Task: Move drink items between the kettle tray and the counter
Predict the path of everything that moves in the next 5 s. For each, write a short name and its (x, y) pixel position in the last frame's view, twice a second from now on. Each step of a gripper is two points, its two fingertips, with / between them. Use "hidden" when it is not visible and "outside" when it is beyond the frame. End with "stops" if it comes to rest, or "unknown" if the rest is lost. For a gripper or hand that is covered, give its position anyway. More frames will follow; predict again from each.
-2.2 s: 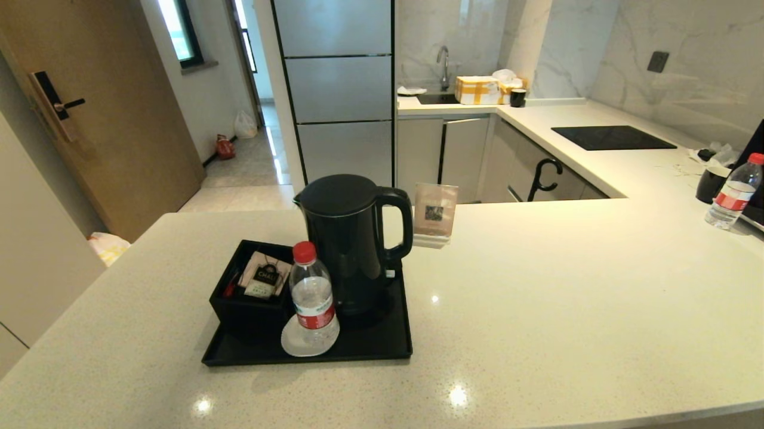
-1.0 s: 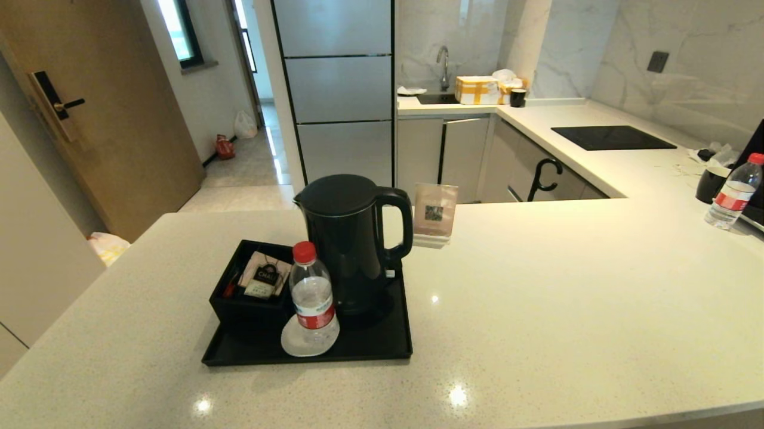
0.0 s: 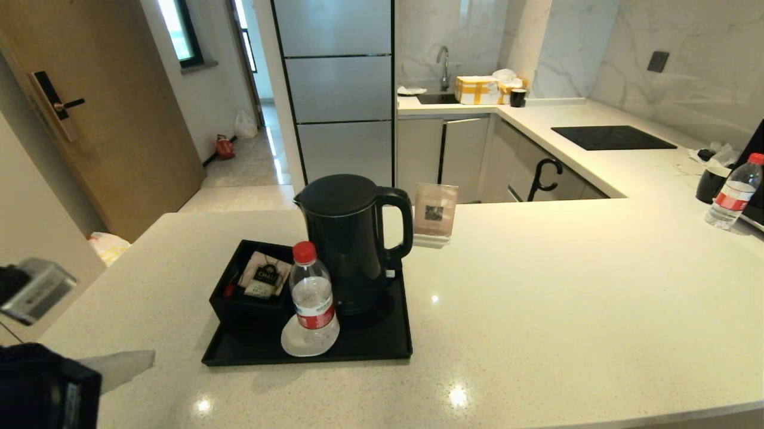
clear water bottle with red cap: (313, 298) (313, 298) (313, 298) (314, 298) (316, 299) (317, 298) (296, 268) (210, 232) (78, 239) (31, 272) (42, 306)
robot's left gripper: (152, 353)/(154, 353) (235, 313)/(237, 314) (272, 299)/(302, 308) (287, 288)/(326, 302) (304, 279)/(345, 295) (313, 287)/(335, 295) (301, 265)/(324, 273) (197, 216)/(228, 216) (92, 213)/(131, 208) outside outside/(42, 306)

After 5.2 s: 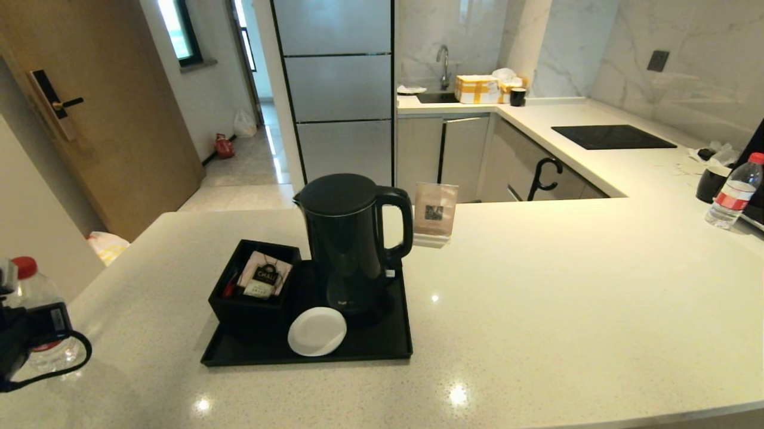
clear water bottle with red cap: (47, 319) (57, 316) (67, 312) (76, 312) stops
robot's left gripper: (17, 309)/(60, 300) (39, 297)/(77, 285) (51, 306)/(88, 293) (52, 308)/(95, 291) (42, 313)/(105, 290) (31, 319)/(106, 292) (17, 326)/(89, 302) (11, 316)/(15, 316) outside outside outside

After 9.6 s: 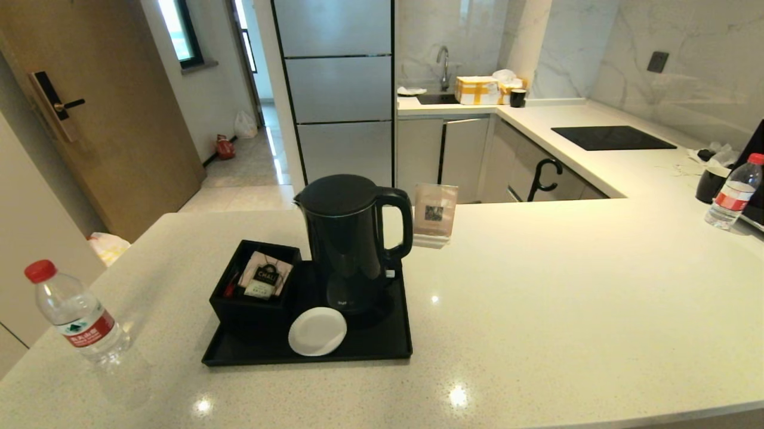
robot's right gripper: outside outside (630, 324)/(631, 323) (488, 280)/(489, 280) (428, 242)/(430, 242) (401, 245)/(429, 239) (390, 234)/(430, 229) (387, 226)/(432, 222) (384, 220)/(430, 216) (383, 223)/(429, 218) (389, 221)/(428, 217)

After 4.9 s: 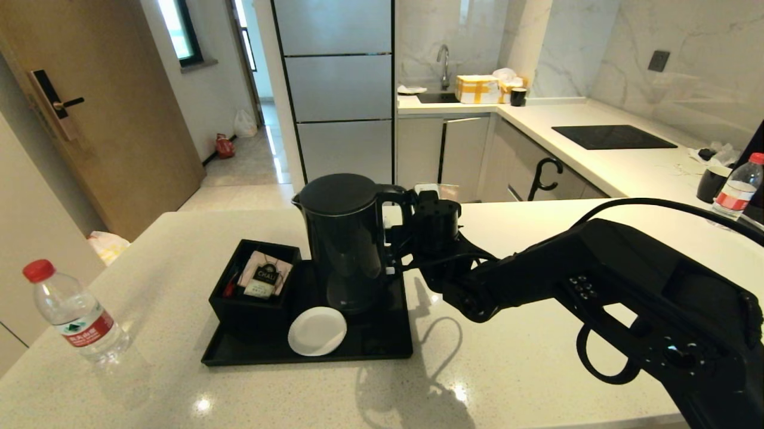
black electric kettle: (351, 242) (355, 241) (357, 240) (363, 234) (370, 222) (403, 221) (445, 224) (485, 228) stops
robot's right gripper: (385, 222)/(431, 217) (399, 220)/(417, 218) (404, 218)/(414, 217) (407, 209)/(418, 209) (414, 199)/(425, 200) (466, 176)/(477, 177) (497, 196)/(508, 197) (514, 206)/(524, 207) (520, 211)/(531, 212) (522, 218)/(532, 219) (514, 217)/(542, 218)

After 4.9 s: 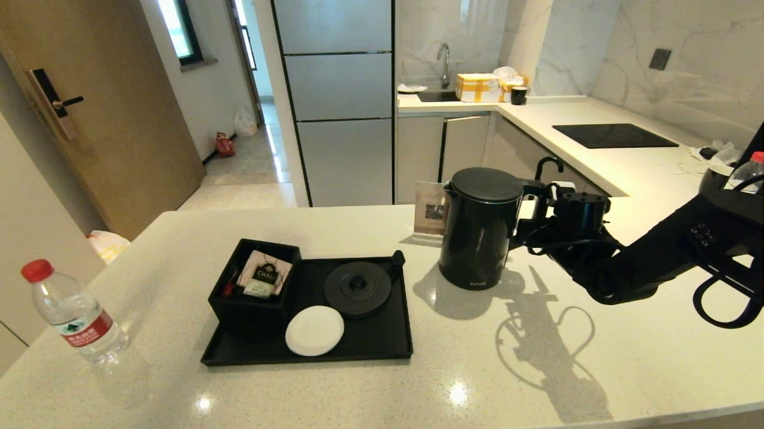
robot's right gripper: (515, 218)/(541, 218) (523, 212)/(562, 215) (527, 216)/(573, 219) (533, 215)/(583, 218) (603, 208)/(639, 210) outside outside outside outside outside outside

